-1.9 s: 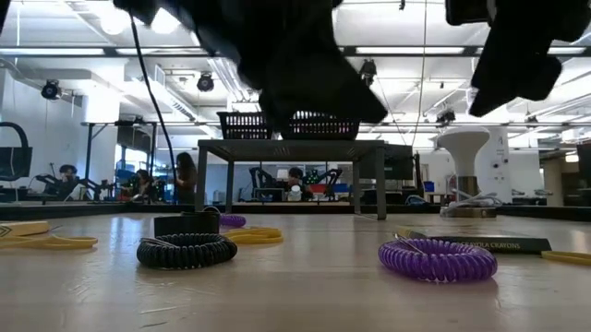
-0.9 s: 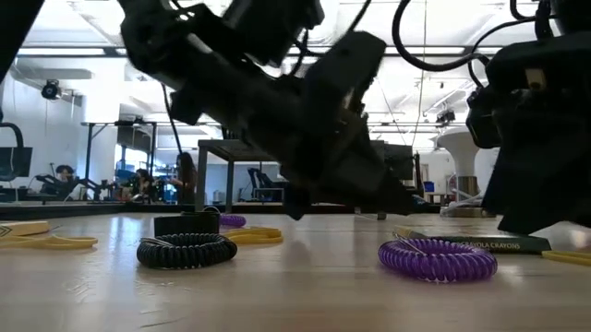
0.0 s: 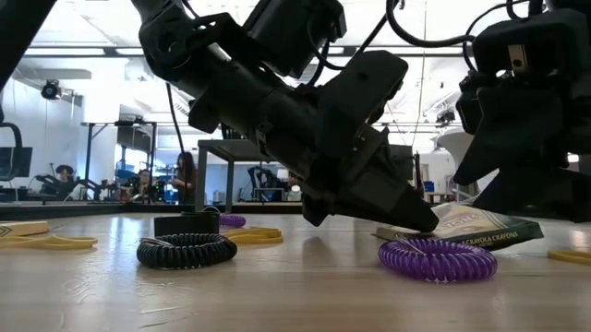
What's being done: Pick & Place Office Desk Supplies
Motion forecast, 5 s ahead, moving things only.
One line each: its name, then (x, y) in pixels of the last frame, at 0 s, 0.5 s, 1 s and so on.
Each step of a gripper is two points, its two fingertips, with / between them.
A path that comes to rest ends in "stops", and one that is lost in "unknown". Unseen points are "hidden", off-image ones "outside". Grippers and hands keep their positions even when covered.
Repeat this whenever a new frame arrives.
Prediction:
yellow and green crayon box: (462, 229) (455, 229) (452, 240) (456, 238) (462, 234) (450, 213) (428, 194) (466, 237) (466, 237) (477, 235) (478, 221)
robot's left gripper: (429, 238)/(430, 237) (435, 171)/(436, 170) (354, 214)/(354, 213) (381, 244)/(381, 243) (386, 244)/(386, 243) (390, 240)/(390, 240) (398, 229)/(399, 228) (403, 221)/(403, 221) (416, 194)/(417, 193) (405, 234)/(405, 234) (404, 228)/(404, 228)
robot's right gripper: (457, 184)/(470, 214) (453, 175)/(466, 206) (463, 213)/(479, 239) (458, 220)/(474, 247) (449, 196)/(466, 226) (430, 156)/(447, 191) (413, 130)/(429, 168) (416, 142)/(430, 175) (502, 192)/(513, 213) (506, 221)/(513, 239) (499, 226)/(500, 228)

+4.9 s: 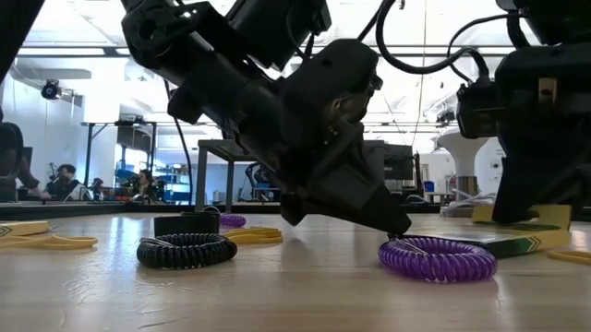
yellow and green crayon box: (486, 233) (448, 173) (410, 112) (390, 78) (379, 60) (364, 44) (339, 46) (319, 54) (313, 62) stops
robot's left gripper: (404, 232)/(404, 232) (374, 125)/(375, 124) (324, 85)/(325, 79) (334, 85)/(344, 57) (341, 93)/(352, 75) (345, 84)/(346, 83) (310, 74)/(311, 78) (296, 72)/(296, 78) (290, 77)/(290, 83) stops
robot's right gripper: (500, 225)/(502, 230) (456, 168)/(456, 168) (416, 64)/(416, 64) (402, 43)/(402, 43) (386, 15)/(386, 15) outside (454, 37)/(454, 72) (375, 6)/(374, 79) (340, 29)/(337, 88) (335, 27)/(332, 72) (330, 48)/(329, 70)

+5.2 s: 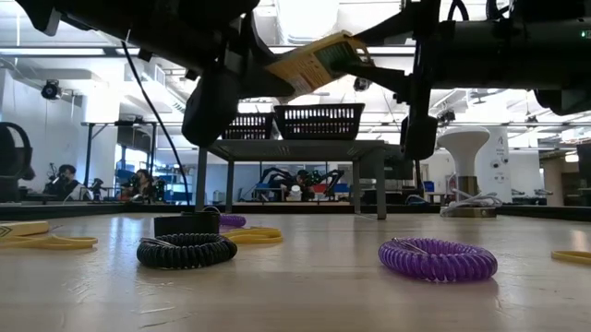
yellow and green crayon box: (312, 66) (327, 55) (343, 44) (358, 32) (337, 60) (316, 87) hidden hidden hidden hidden hidden
robot's left gripper: (294, 78)/(294, 91) (300, 85)/(300, 110) (281, 61)/(281, 60) (279, 71)/(282, 63) (280, 71)/(282, 63) (279, 71)/(282, 63) (279, 71)/(282, 63) (279, 71)/(282, 64) (279, 71)/(282, 63) (280, 70)/(284, 59) (279, 71)/(285, 55)
robot's right gripper: (330, 54)/(329, 68) (344, 97)/(345, 102) (367, 39)/(367, 45) (360, 26)/(361, 29) (322, 63)/(324, 65) (315, 82)/(317, 84) (305, 94)/(307, 96) (313, 96)/(320, 103) (344, 61)/(352, 66) (394, 19)/(395, 27) (516, 37)/(497, 50)

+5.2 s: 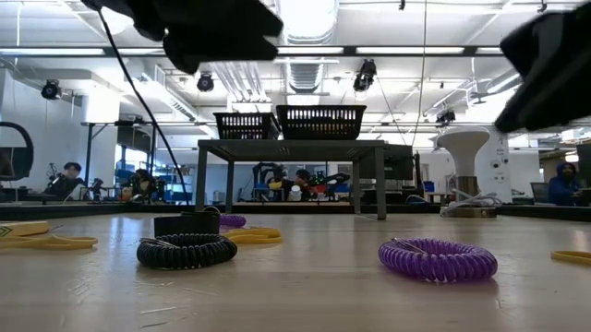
black tape roll: (179, 228) (179, 228) (179, 228) (187, 228) (208, 173) (299, 78) (315, 85) (305, 112) hidden hidden hidden
robot's left gripper: (277, 54)/(280, 31) (159, 133)/(161, 118) (170, 195)/(179, 183) (189, 230)/(194, 232) (195, 195)/(195, 195) (307, 48)/(308, 47) (310, 92)/(310, 91) (306, 122)/(307, 122) (301, 126)/(307, 125) (298, 118)/(307, 115) (310, 33)/(313, 25)
robot's right gripper: (520, 132)/(500, 133) (496, 187)/(480, 181) (473, 174)/(463, 170) (460, 169)/(453, 166) (459, 168)/(452, 164) (453, 165)/(446, 162) (427, 150)/(424, 148) (387, 101)/(386, 102) (374, 78)/(373, 79) (379, 88)/(377, 88) (373, 100)/(373, 102)

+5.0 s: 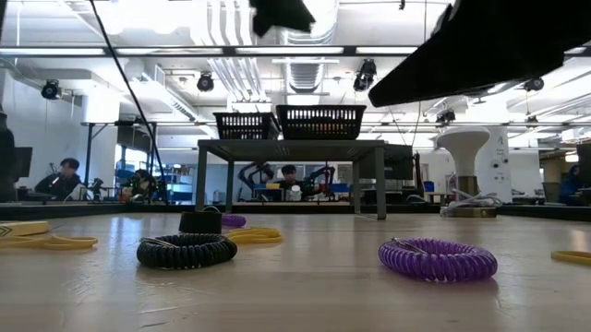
black spiral keychain: hidden hidden hidden hidden hidden hidden hidden (447, 10) (418, 4) (414, 3) (364, 103)
robot's left gripper: (310, 33)/(313, 25) outside (236, 44)/(235, 23) (235, 55)/(236, 37) (243, 62)/(246, 46) (243, 64)/(245, 48) (246, 58)/(249, 41) outside (376, 3)/outside outside (392, 76)/(395, 72)
robot's right gripper: (373, 100)/(373, 102) outside outside outside outside outside outside (437, 18)/(438, 19) outside outside (409, 14)/(413, 23)

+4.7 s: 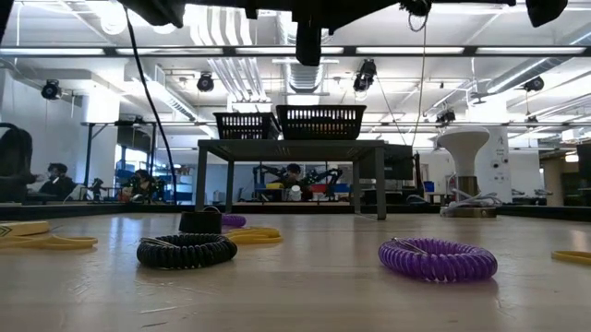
black spiral keychain: (415, 4) (320, 124) (224, 71) (245, 101) (244, 127) hidden hidden hidden hidden hidden hidden
robot's left gripper: outside (312, 160)/(314, 158) (234, 66)/(235, 64) (248, 102)/(250, 101) (245, 120)/(247, 120) (235, 125)/(243, 122) (235, 72)/(243, 66) (243, 29)/(247, 20) (125, 149)/(123, 131) (178, 176)/(179, 179) (193, 212)/(192, 216)
robot's right gripper: outside outside/(421, 13) outside/(422, 9) outside/(422, 9) outside/(422, 9) outside/(422, 11) (423, 1)/(422, 13) (417, 80)/(419, 85) (388, 73)/(393, 77) (373, 87)/(378, 92) (373, 86)/(377, 91)

